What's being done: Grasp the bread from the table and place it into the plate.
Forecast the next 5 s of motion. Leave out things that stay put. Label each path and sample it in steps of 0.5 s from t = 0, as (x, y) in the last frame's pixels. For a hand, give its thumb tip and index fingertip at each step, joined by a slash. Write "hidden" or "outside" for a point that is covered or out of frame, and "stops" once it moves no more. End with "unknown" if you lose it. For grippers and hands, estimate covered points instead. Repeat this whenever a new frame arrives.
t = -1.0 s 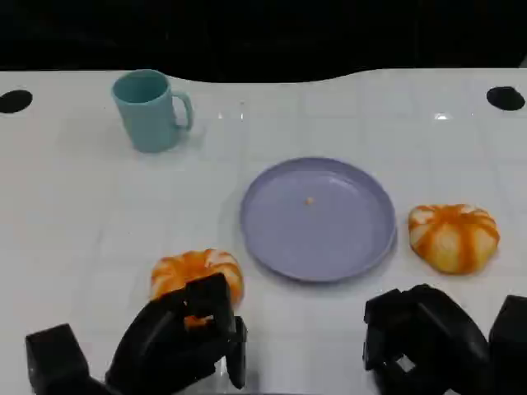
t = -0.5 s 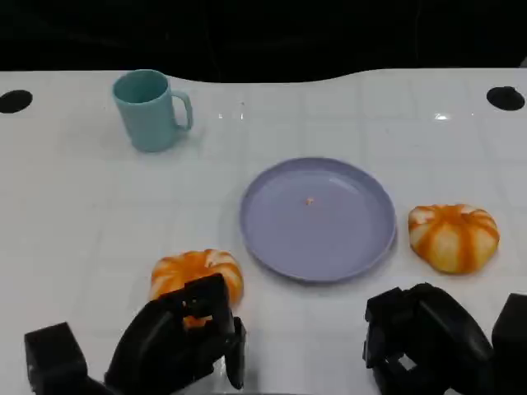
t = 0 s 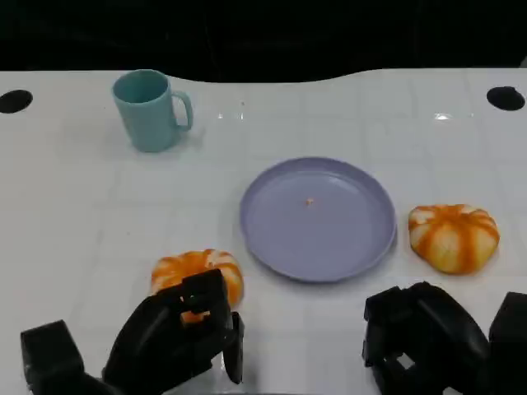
orange-striped bread bun: (197, 288) (197, 288) (197, 288) (197, 288) (197, 288) (197, 288) (198, 287) (200, 284) (202, 275) (209, 249) (232, 221)
left robot hand: (236, 381)/(226, 329) (247, 334)/(259, 288) (230, 327)/(246, 251) (213, 321)/(234, 214) (203, 323)/(232, 220) (194, 323)/(224, 236) (189, 319)/(220, 248) (189, 314)/(218, 257) (196, 306)/(219, 250) (202, 281)/(223, 223) (220, 258)/(241, 197)

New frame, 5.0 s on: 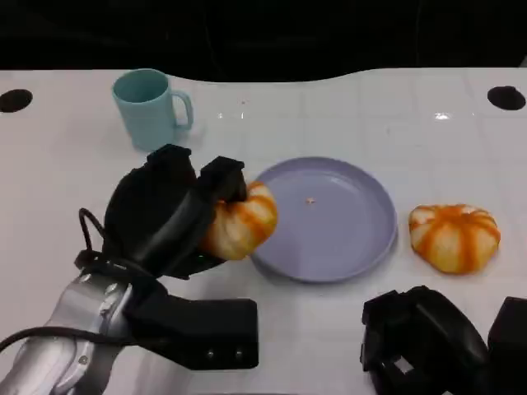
orange-striped bread bun: (232, 221) (274, 204) (305, 203) (322, 217) (335, 229) stops
left robot hand: (220, 258)/(241, 197) (264, 239)/(285, 181) (296, 238)/(316, 181) (306, 242)/(329, 171) (312, 248)/(337, 165) (307, 261)/(333, 176) (296, 285)/(316, 234) (271, 314)/(276, 295) (247, 367)/(249, 328) (246, 388)/(238, 335) (246, 389)/(238, 334)

